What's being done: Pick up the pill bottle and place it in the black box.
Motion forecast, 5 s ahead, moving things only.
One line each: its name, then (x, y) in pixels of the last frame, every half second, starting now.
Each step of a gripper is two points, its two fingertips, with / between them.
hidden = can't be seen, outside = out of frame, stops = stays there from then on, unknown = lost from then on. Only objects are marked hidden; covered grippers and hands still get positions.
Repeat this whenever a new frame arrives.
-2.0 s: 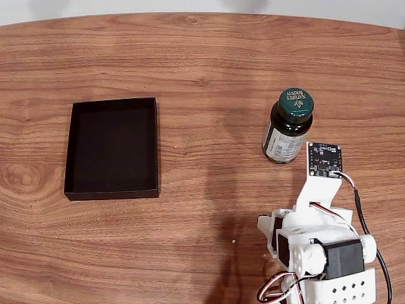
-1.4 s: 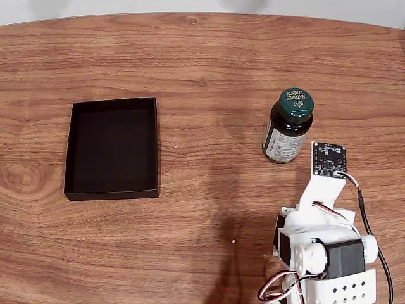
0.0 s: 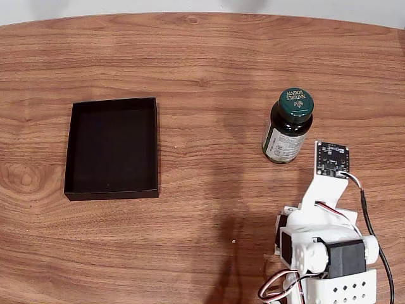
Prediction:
green pill bottle: (288, 126) (288, 126) (288, 126) (288, 126) (288, 126) (288, 126) (288, 126) (288, 120) (289, 115) stops
gripper: (301, 146)/(301, 148) (312, 136)/(313, 156) (319, 115)/(312, 143) (341, 84)/(328, 116) (352, 73)/(338, 103) (341, 73)/(328, 103) (327, 62)/(316, 91) (323, 56)/(311, 84) (325, 52)/(312, 79) (330, 50)/(316, 79) (330, 50)/(316, 78)

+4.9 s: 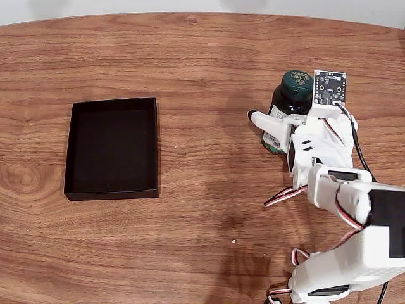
green pill bottle: (289, 113) (294, 113) (292, 113) (268, 94) (232, 87) (176, 93) (130, 107) (114, 118) (115, 120) stops
gripper: (330, 50)/(316, 79) (329, 51)/(320, 73) (321, 56)/(315, 72) (303, 41)/(295, 54) (261, 31)/(248, 40) (199, 30)/(185, 43) (134, 49)/(122, 65) (111, 58)/(104, 74) (116, 61)/(110, 75) (122, 71)/(117, 85) (120, 77)/(116, 90)

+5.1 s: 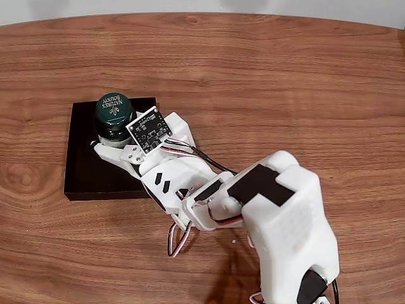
gripper: (121, 77)/(117, 90) (126, 77)/(120, 92) (132, 80)/(126, 95) (146, 83)/(143, 101) (169, 68)/(164, 86) (236, 59)/(229, 79) (277, 57)/(271, 75) (284, 85)/(283, 98) (290, 106)/(291, 111) (288, 127)/(288, 127) (289, 138)/(289, 138)

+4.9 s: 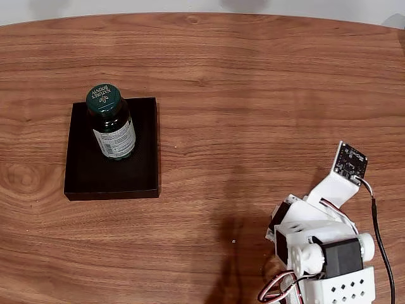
gripper: (288, 135)/(288, 135) (291, 147)/(291, 147) (300, 146)/(300, 146) stops

